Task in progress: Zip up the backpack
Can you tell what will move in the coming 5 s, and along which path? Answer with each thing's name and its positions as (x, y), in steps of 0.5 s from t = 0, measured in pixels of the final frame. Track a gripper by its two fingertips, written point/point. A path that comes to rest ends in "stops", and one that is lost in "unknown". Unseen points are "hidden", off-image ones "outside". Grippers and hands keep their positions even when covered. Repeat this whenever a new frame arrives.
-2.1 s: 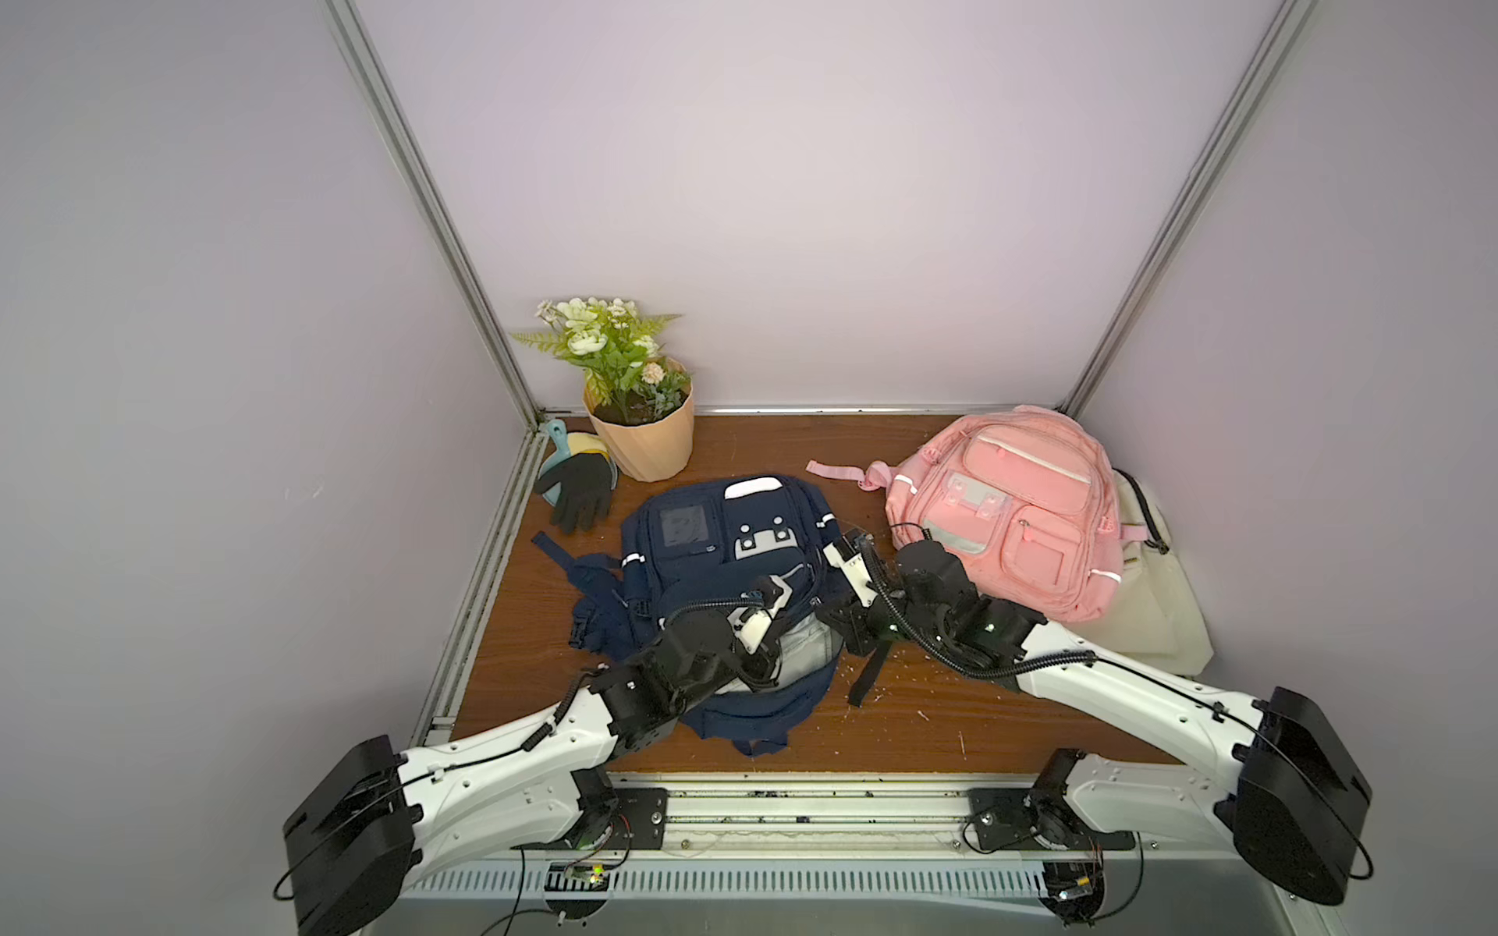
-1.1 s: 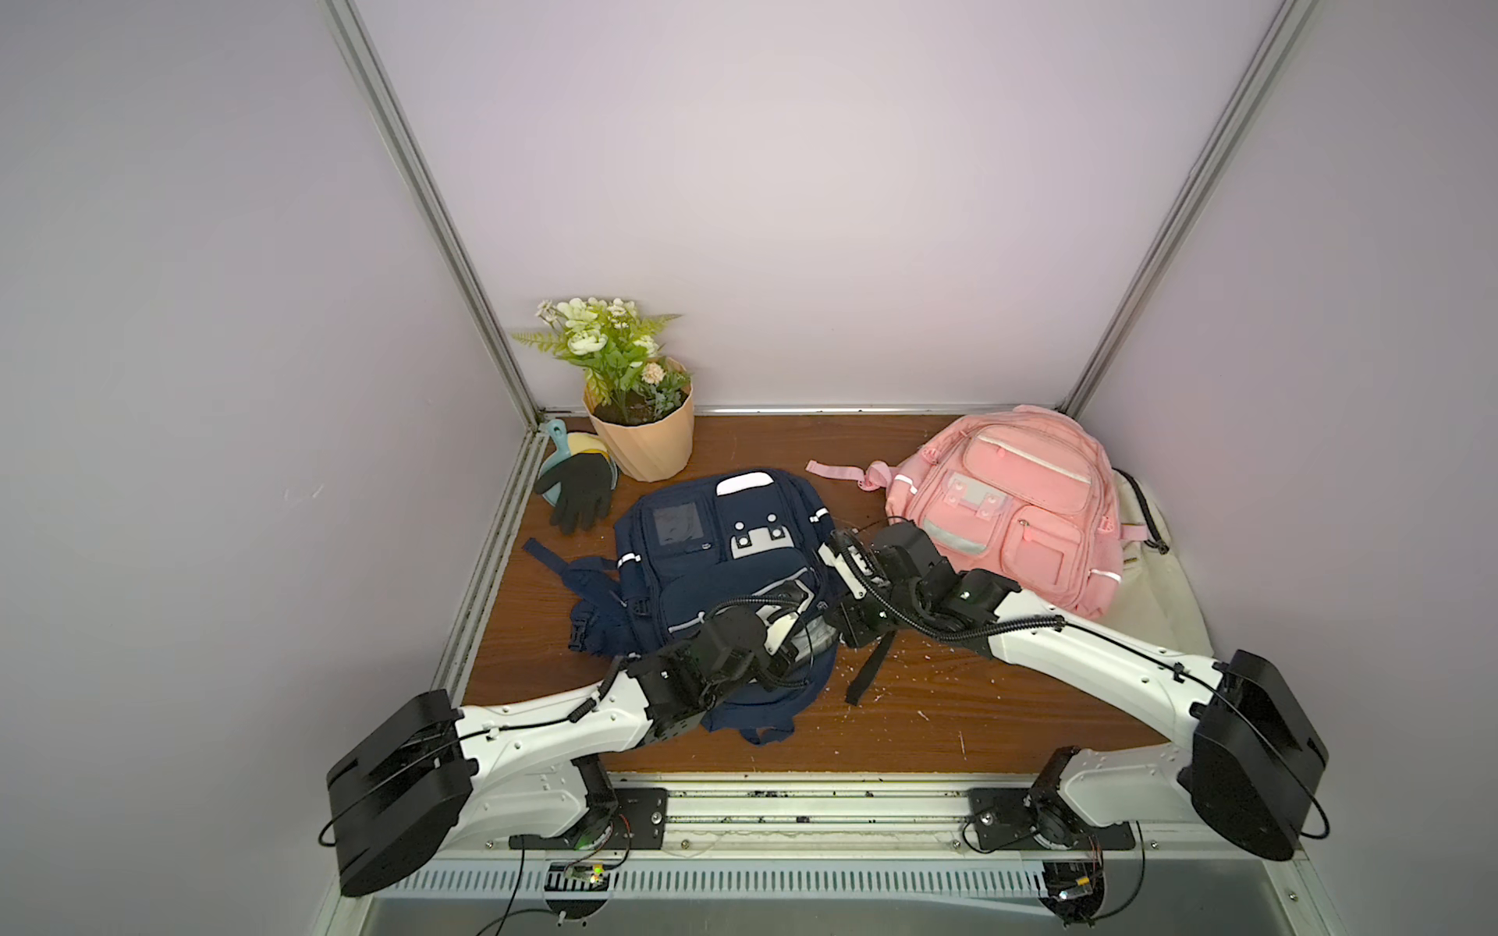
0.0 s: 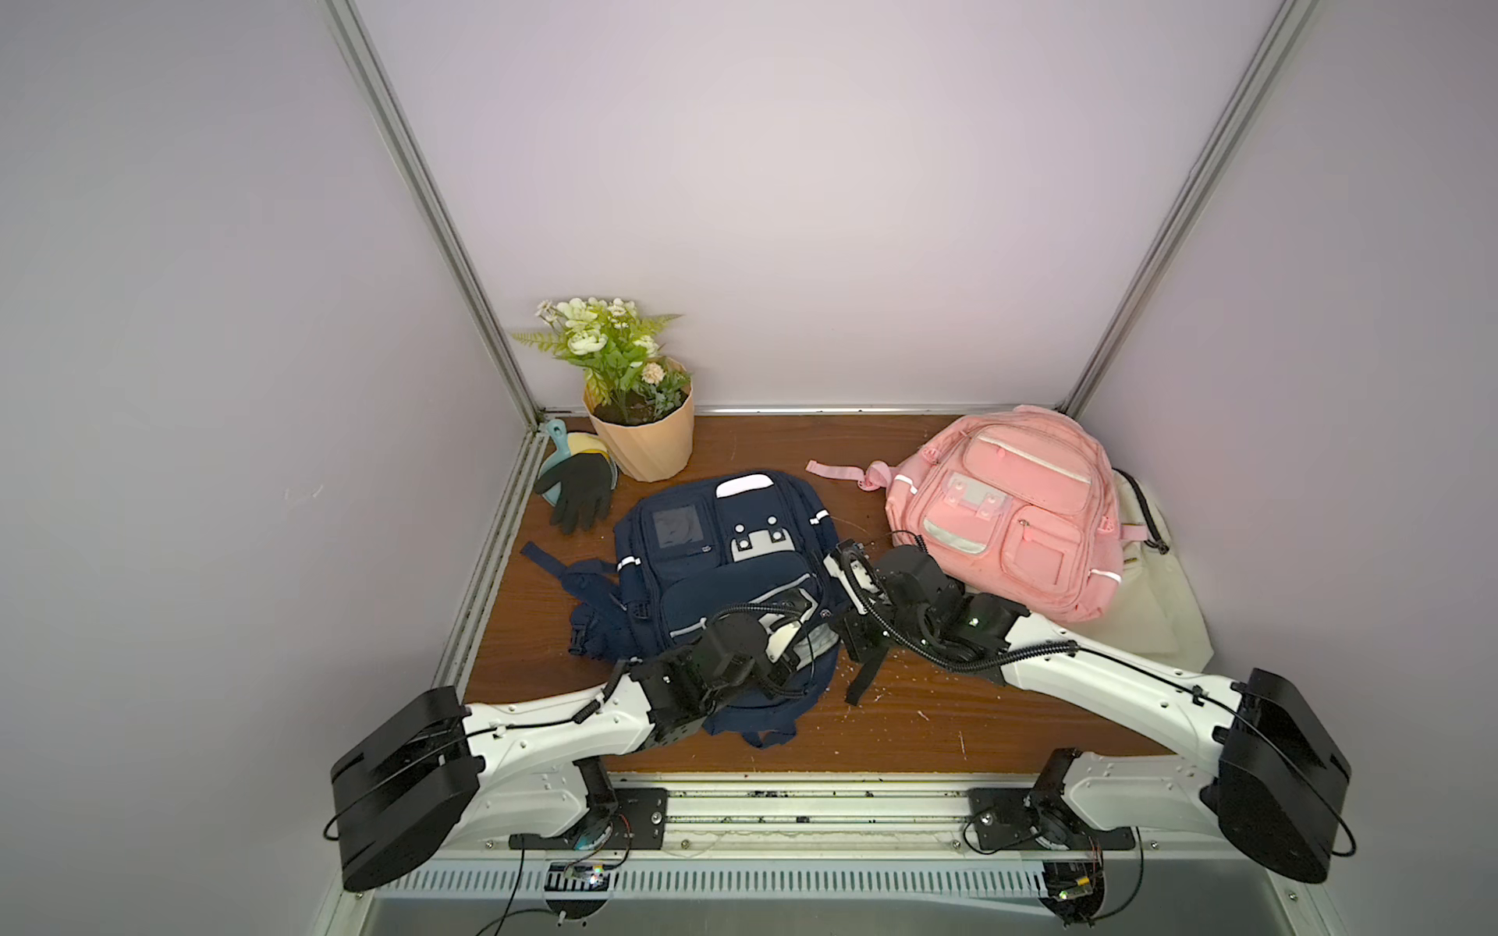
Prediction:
navy blue backpack: (709, 594) (709, 594) (709, 597) (711, 598) (722, 605) (725, 609) (726, 614) (732, 622) (745, 612) (769, 581) (826, 564)
robot's left gripper: (799, 631)/(802, 635) (798, 633)/(801, 636) (796, 634)/(799, 637) (799, 635)/(802, 638) (807, 640)/(810, 644) (816, 658)/(819, 662) (813, 654)/(816, 658) (816, 674)/(819, 678) (807, 673)/(810, 677) (784, 647)/(787, 650) (793, 590)/(797, 593)
robot's right gripper: (834, 616)/(836, 615) (817, 630)/(819, 629) (810, 640)/(812, 639) (831, 625)/(833, 625) (848, 599)/(850, 599) (841, 574)/(843, 574) (833, 565)/(834, 564) (841, 516)/(865, 515) (827, 546)/(844, 546) (866, 522)/(866, 522) (955, 530)/(956, 530)

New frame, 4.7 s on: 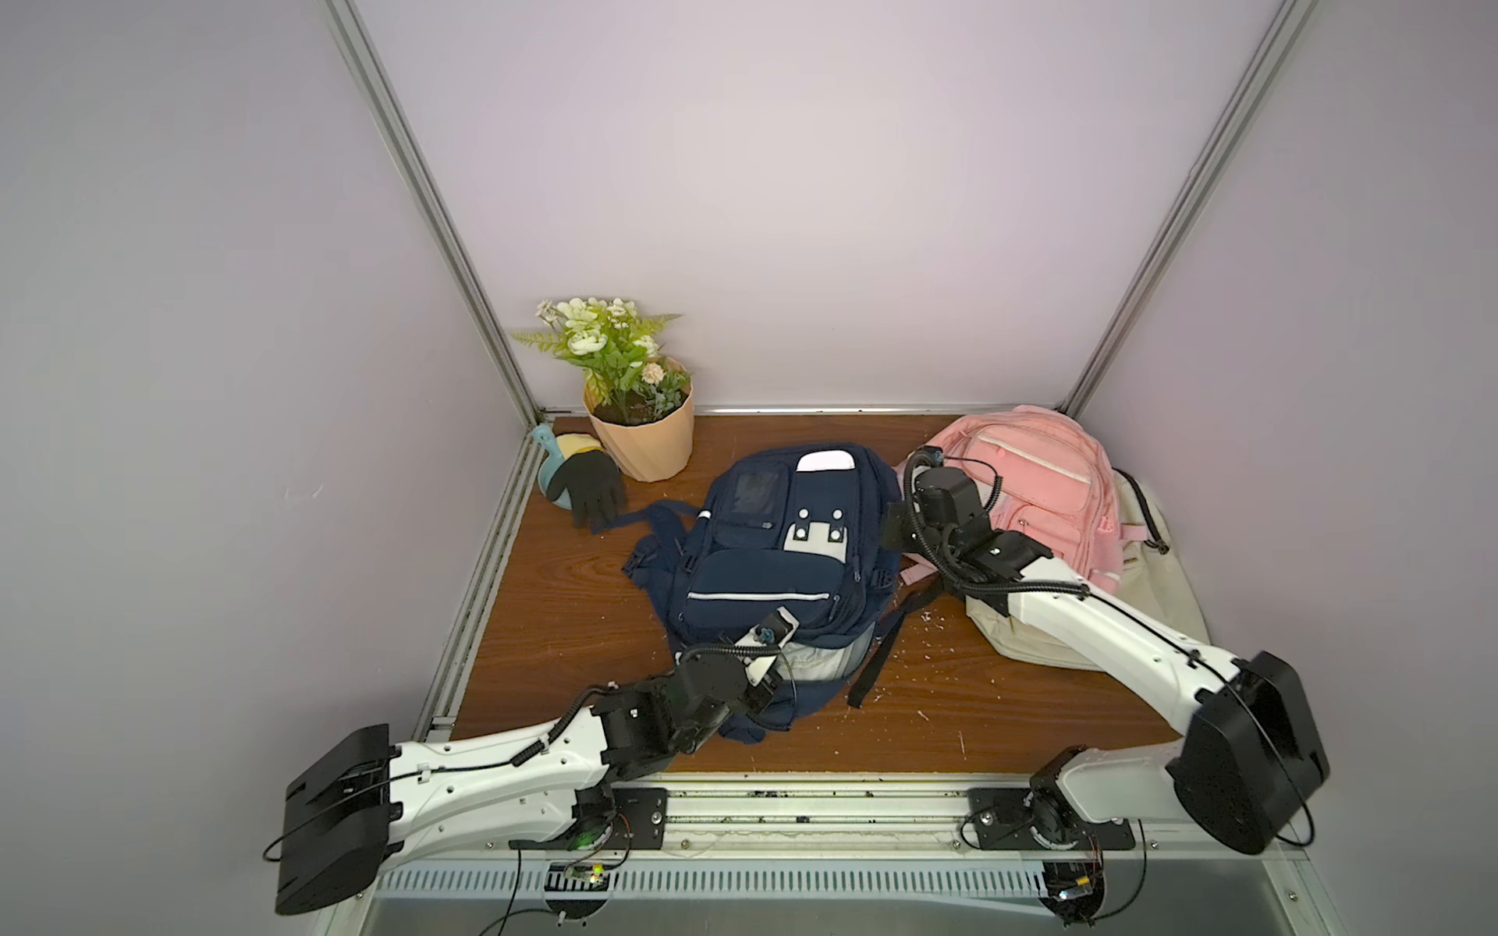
navy blue backpack: (777, 571) (859, 559) (866, 545) (863, 545) (856, 544) (847, 534) (839, 524) (836, 519) (832, 519) (824, 519) (818, 518)
robot's left gripper: (777, 633)/(781, 636) (801, 570)/(805, 572) (703, 593)/(748, 596) (820, 654)/(862, 682) (838, 637)/(867, 656) (761, 592)/(796, 603) (739, 612)/(783, 624) (725, 612)/(770, 622) (728, 614)/(772, 626) (774, 622)/(805, 642) (799, 613)/(823, 630)
robot's right gripper: (891, 508)/(891, 508) (976, 548)/(976, 548) (946, 580)/(973, 590) (943, 585)/(978, 596) (947, 591)/(953, 594) (904, 599)/(930, 600) (861, 629)/(889, 610) (853, 635)/(880, 610) (869, 616)/(870, 615) (855, 612)/(855, 612) (838, 597)/(838, 597)

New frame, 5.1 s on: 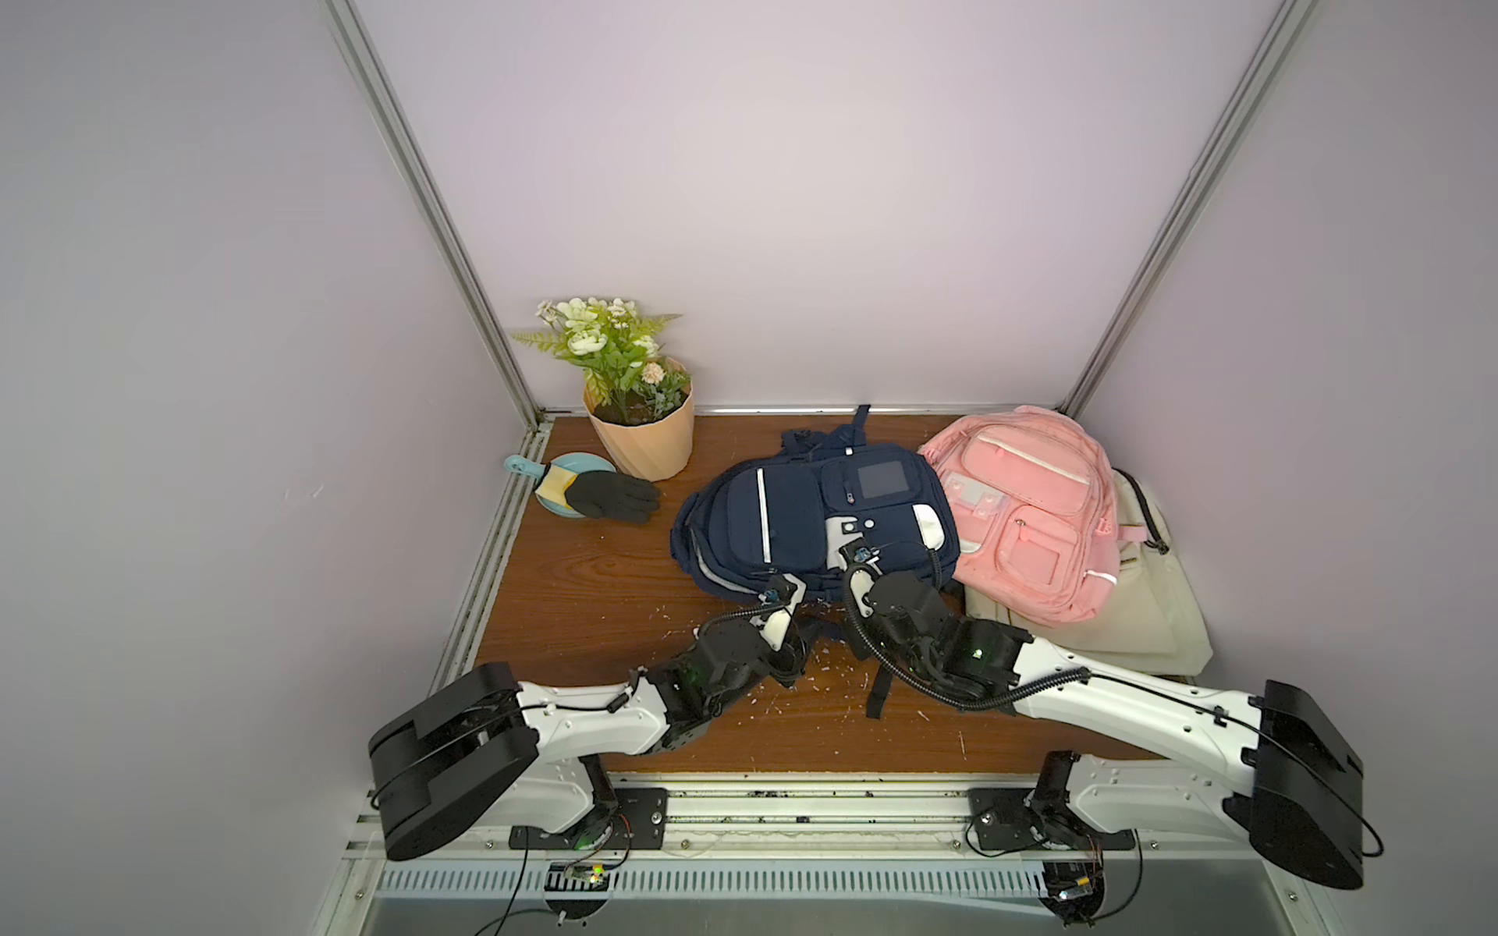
robot's left gripper: (797, 607)/(823, 624) (804, 600)/(831, 615) (798, 593)/(817, 600) (800, 604)/(802, 604) (829, 617)/(847, 630) (811, 595)/(842, 611) (800, 589)/(831, 600) (816, 594)/(822, 596) (816, 606)/(818, 607) (834, 613)/(841, 619) (823, 604)/(838, 615)

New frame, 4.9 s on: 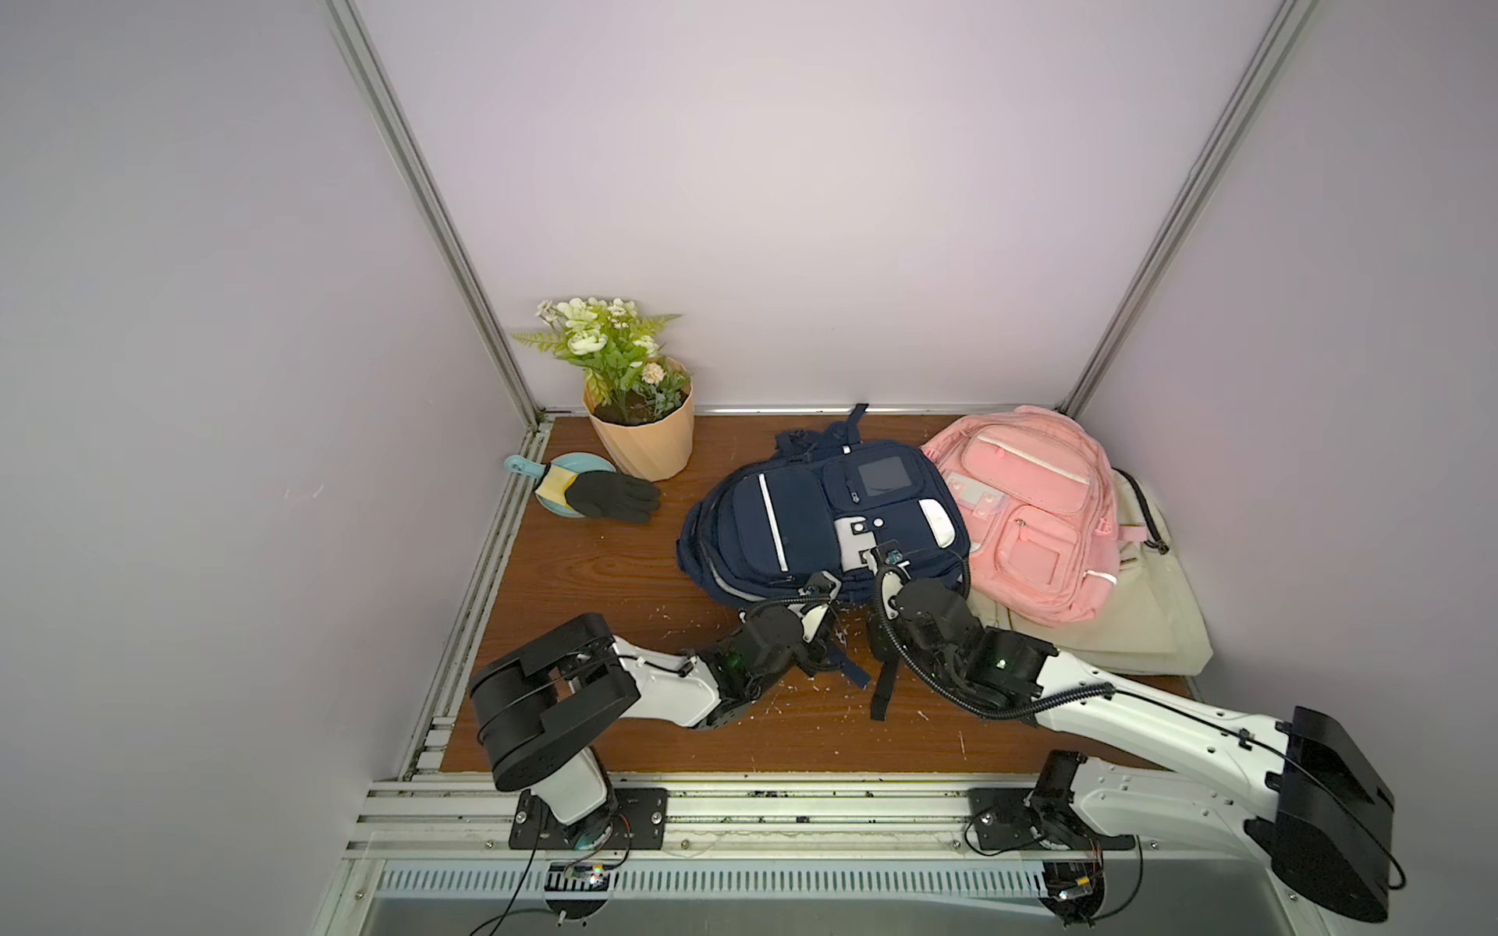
robot's left gripper: (822, 603)/(837, 614) (829, 600)/(846, 613) (817, 588)/(836, 597) (812, 590)/(816, 592) (797, 609)/(800, 611) (813, 638)/(817, 641) (868, 643)/(871, 646) (870, 654)/(873, 657) (854, 653)/(857, 656) (811, 658)/(815, 661) (841, 658)/(844, 660)
robot's right gripper: (862, 600)/(862, 600) (858, 602)/(858, 602) (852, 602)/(852, 602) (862, 597)/(862, 597) (900, 574)/(900, 574) (920, 549)/(929, 550) (894, 603)/(921, 612) (865, 602)/(890, 614) (888, 602)/(888, 602) (919, 569)/(920, 569) (916, 555)/(943, 566)

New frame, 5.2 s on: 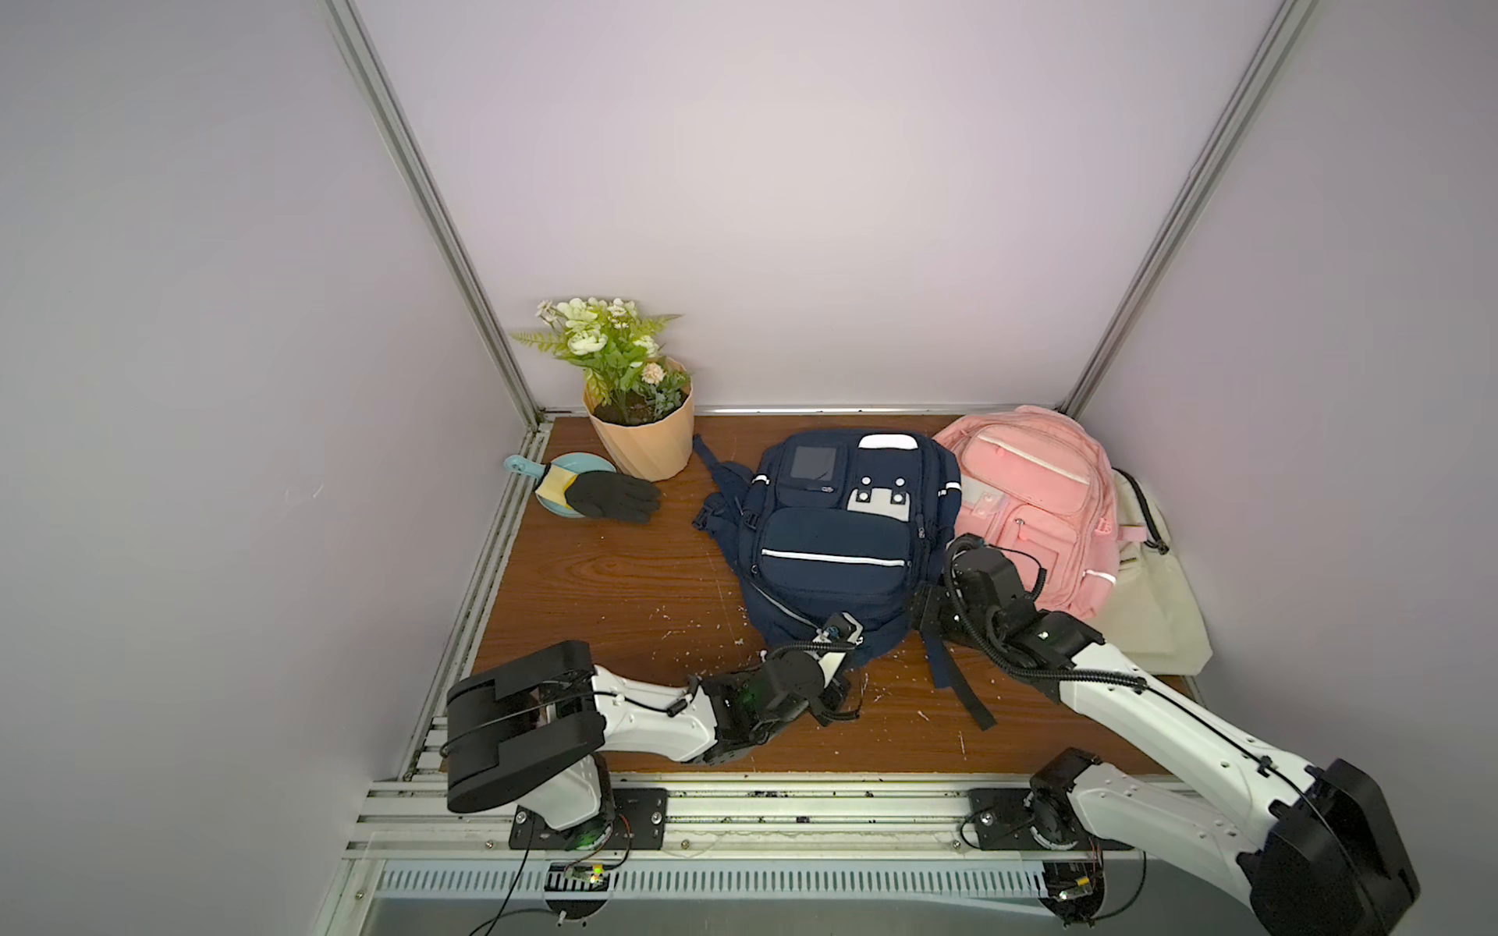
robot's left gripper: (851, 658)/(854, 660) (848, 661)/(850, 663) (826, 656)/(828, 658) (800, 653)/(803, 655) (853, 665)/(855, 667) (878, 672)/(881, 675) (858, 668)/(860, 670) (823, 652)/(826, 654) (844, 671)/(846, 673) (877, 678)/(879, 681) (866, 679)/(869, 682)
robot's right gripper: (896, 598)/(924, 608) (871, 610)/(894, 620) (899, 610)/(900, 611) (925, 577)/(927, 578) (936, 550)/(958, 558) (903, 601)/(928, 610) (933, 595)/(933, 595) (941, 580)/(942, 580) (923, 579)/(946, 585) (902, 617)/(928, 626) (935, 608)/(936, 609)

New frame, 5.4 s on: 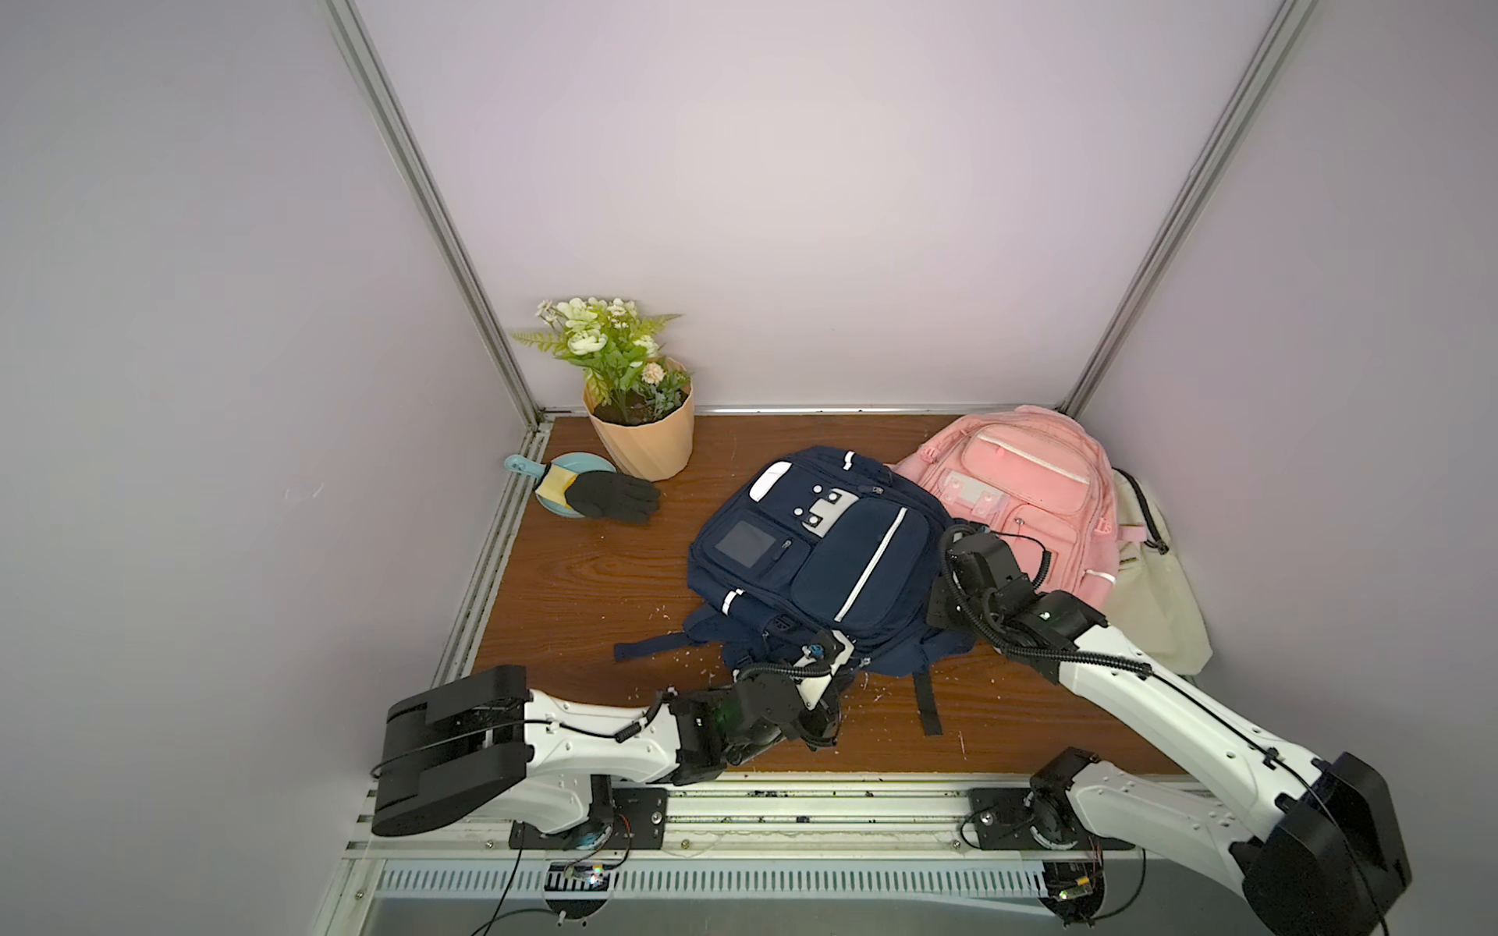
navy blue backpack: (824, 559) (835, 557) (847, 555) (853, 553) (854, 552) (843, 569) (795, 575) (722, 571) (679, 568) stops
robot's left gripper: (849, 679)/(852, 681) (792, 656)/(795, 658) (745, 629)/(777, 640) (715, 559)/(760, 558) (729, 552)/(754, 550) (786, 644)/(793, 646) (777, 684)/(784, 686) (707, 671)/(714, 669) (727, 642)/(772, 650) (840, 530)/(893, 543) (877, 486)/(921, 492)
robot's right gripper: (938, 589)/(939, 589) (966, 569)/(967, 570) (964, 562)/(966, 562) (974, 549)/(975, 549) (970, 549)/(971, 549) (931, 481)/(931, 481) (769, 478)/(770, 478) (661, 490)/(683, 486) (790, 458)/(829, 457) (1002, 496)/(1040, 517) (1077, 560)/(1110, 598)

